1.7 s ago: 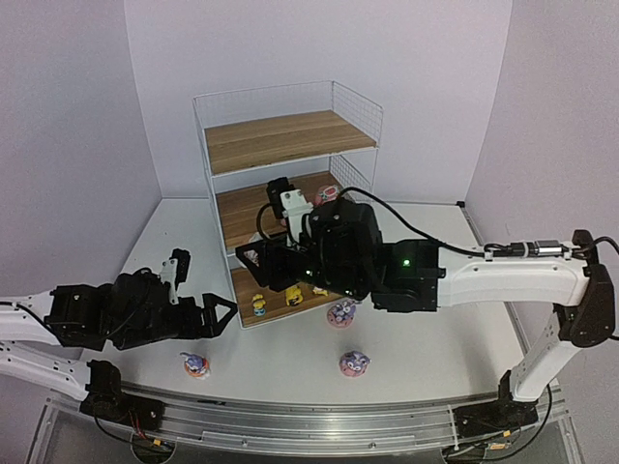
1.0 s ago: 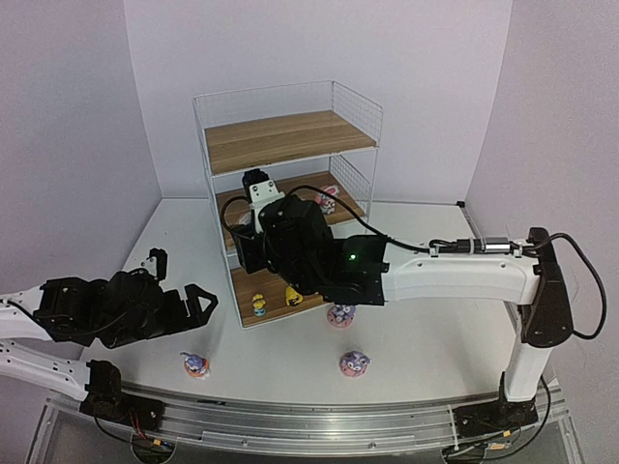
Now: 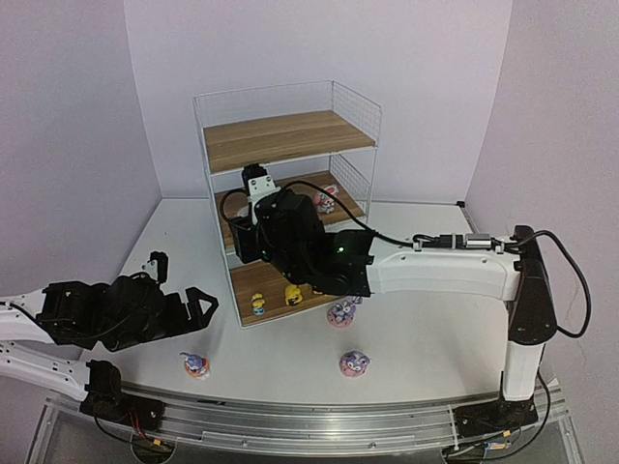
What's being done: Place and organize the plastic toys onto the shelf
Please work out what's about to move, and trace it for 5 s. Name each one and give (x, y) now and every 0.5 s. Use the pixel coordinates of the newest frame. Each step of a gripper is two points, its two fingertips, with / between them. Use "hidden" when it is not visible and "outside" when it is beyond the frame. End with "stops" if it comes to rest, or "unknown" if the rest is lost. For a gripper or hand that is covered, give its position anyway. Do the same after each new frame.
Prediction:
robot's left gripper: (180, 314)/(215, 303) (180, 315)/(215, 304) (179, 314)/(214, 303) (179, 314)/(213, 302) (178, 315)/(213, 304) (189, 312)/(223, 305) (226, 324)/(255, 332) (240, 327)/(266, 340) stops
robot's right gripper: (234, 221)/(261, 213) (232, 221)/(259, 213) (232, 222)/(259, 214) (229, 223)/(264, 213) (225, 237)/(265, 223) (273, 256)/(319, 240) (359, 338)/(398, 327) (343, 356)/(372, 348) (344, 346)/(374, 338) (340, 312)/(370, 310) (336, 302)/(358, 303)

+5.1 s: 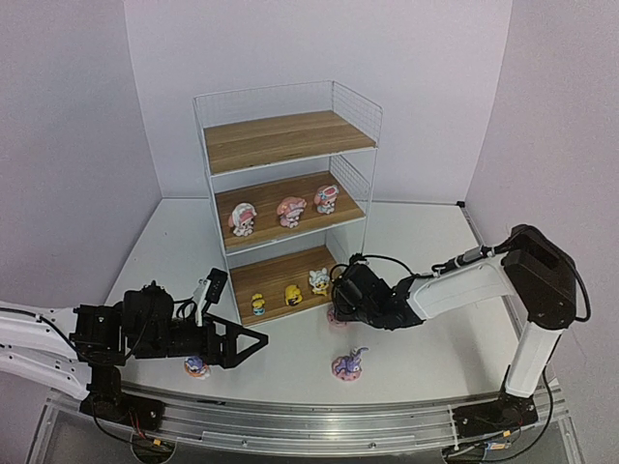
purple bunny on pink donut: (341, 312) (337, 317) (329, 328) (315, 327) (301, 306) (288, 288) (288, 285) (291, 285) (325, 261) (345, 152) (329, 130)
robot's left gripper: (241, 329)/(266, 339) (242, 329)/(266, 339) (284, 337)/(288, 352) (311, 335)/(314, 344) (309, 331)/(314, 332) (286, 301)/(295, 300) (288, 302)/(298, 301) (290, 301)/(301, 301) (277, 290)/(308, 290) (253, 291)/(282, 295) (251, 300)/(281, 304)
robot's right gripper: (337, 301)/(356, 302) (348, 303)/(351, 303) (325, 304)/(325, 302) (306, 306)/(305, 303) (294, 299)/(300, 274) (293, 279)/(318, 268) (277, 277)/(302, 270) (280, 274)/(289, 272) (309, 253)/(319, 251) (332, 132)/(346, 130) (313, 110)/(327, 106)

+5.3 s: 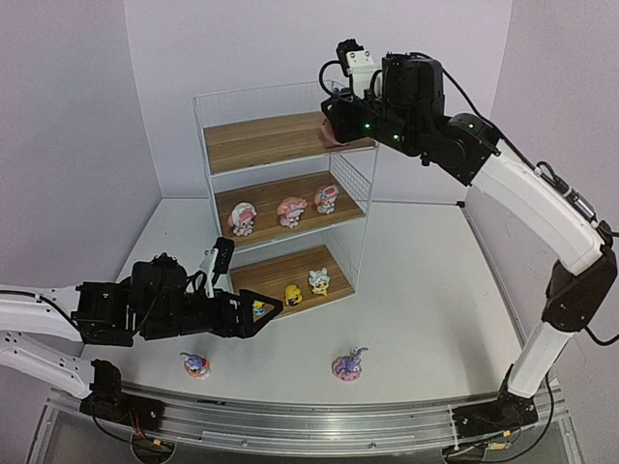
purple bunny on pink cake: (348, 365) (348, 365) (348, 365) (348, 365) (348, 365) (348, 365) (345, 367) (343, 346) (332, 333) (314, 334) (305, 340)
robot's left gripper: (250, 303)/(281, 307) (251, 305)/(282, 308) (248, 306)/(280, 309) (249, 305)/(280, 308) (259, 313)/(288, 322) (265, 324)/(291, 335) (265, 331)/(289, 340) (266, 331)/(291, 340) (295, 330)/(313, 345) (324, 334)/(324, 353) (325, 340)/(322, 352)
robot's right gripper: (325, 107)/(339, 103) (316, 110)/(336, 106) (309, 115)/(339, 109) (313, 98)/(355, 94) (377, 208)/(404, 205) (345, 361)/(374, 344) (337, 367)/(354, 355) (340, 351)/(350, 345) (328, 313)/(340, 313) (303, 327)/(313, 326) (300, 325)/(309, 325)

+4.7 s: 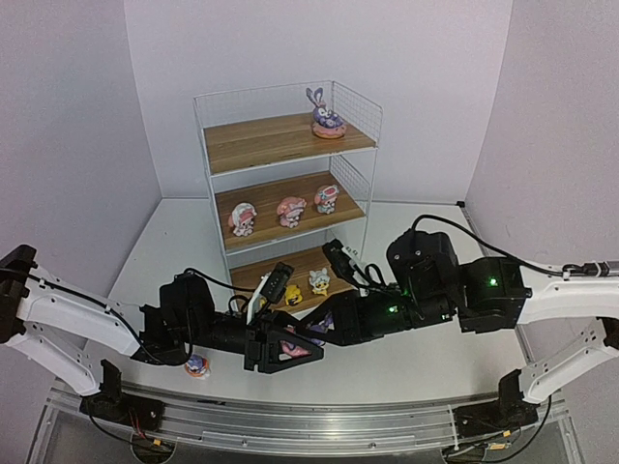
purple bunny on pink cake: (306, 337) (304, 343) (294, 342) (291, 331) (291, 321) (292, 315) (294, 315) (297, 314) (299, 317) (295, 321) (287, 329)
robot's left gripper: (324, 340)/(322, 352) (326, 345)/(318, 359) (323, 343)/(310, 360) (319, 330)/(310, 344) (316, 313)/(310, 326) (318, 315)/(312, 328) (320, 313)/(315, 326) (322, 314)/(318, 328) (324, 321)/(321, 334) (321, 324)/(317, 337) (319, 338)/(307, 356)
robot's right gripper: (299, 327)/(308, 327) (303, 324)/(320, 318) (301, 331)/(303, 316) (294, 323)/(299, 307) (303, 321)/(309, 303) (300, 313)/(308, 302) (298, 305)/(304, 299) (292, 307)/(300, 299) (301, 297)/(303, 296) (303, 301)/(307, 296) (299, 331)/(303, 309)

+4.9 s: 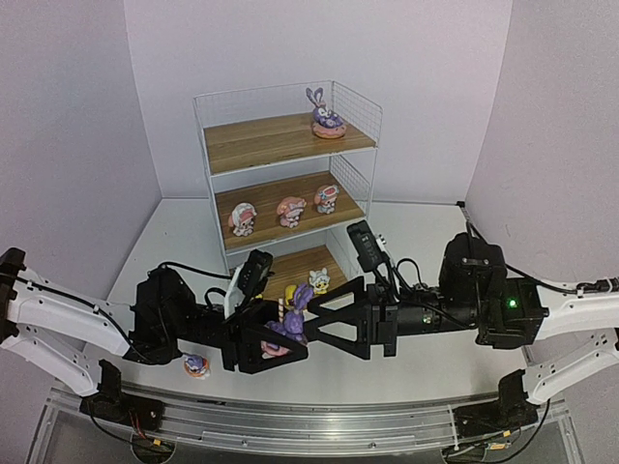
purple bunny on pink cake: (286, 327) (289, 334) (292, 331) (304, 318) (312, 299) (291, 239) (263, 161) (273, 134) (279, 129) stops
robot's left gripper: (317, 333)/(307, 350) (322, 342)/(308, 360) (323, 337)/(311, 355) (332, 330)/(313, 361) (323, 307)/(311, 337) (250, 293)/(268, 297) (226, 311)/(257, 308) (214, 316)/(243, 310) (212, 319)/(242, 313) stops
robot's right gripper: (304, 327)/(309, 308) (284, 333)/(289, 313) (288, 318)/(290, 310) (302, 309)/(305, 302) (308, 293)/(313, 287) (308, 194)/(319, 191) (253, 149)/(268, 144) (271, 113)/(285, 110) (276, 116)/(290, 115) (272, 116)/(295, 115) (266, 118)/(298, 115)

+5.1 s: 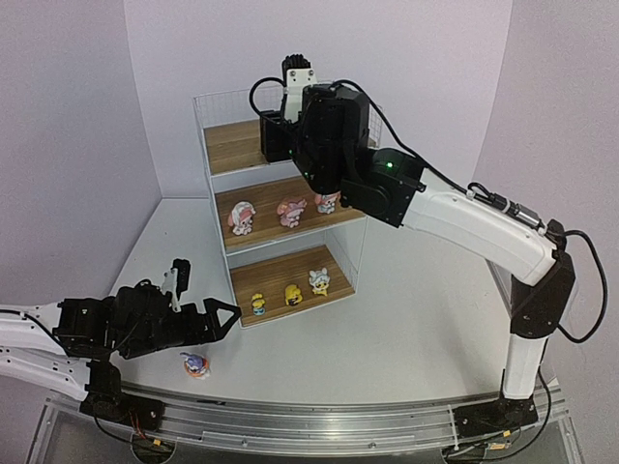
purple bunny in orange cup: (195, 364) (195, 364) (195, 364) (195, 364) (195, 364) (196, 364) (201, 362) (218, 353) (242, 352) (243, 362) hidden
robot's left gripper: (207, 319)/(239, 312) (196, 322)/(229, 312) (174, 339)/(209, 323) (172, 359)/(207, 350) (185, 360)/(218, 359) (185, 358)/(211, 359) (193, 358)/(204, 359) (206, 349)/(218, 348) (228, 354)/(237, 345) (229, 361)/(238, 351) (226, 367)/(234, 357)
robot's right gripper: (265, 117)/(298, 114) (269, 123)/(312, 114) (310, 177)/(343, 159) (312, 297)/(334, 274) (315, 308)/(339, 288) (321, 307)/(347, 290) (325, 304)/(352, 288) (325, 317)/(346, 296) (271, 375)/(287, 334) (245, 385)/(259, 344) (233, 385)/(245, 351)

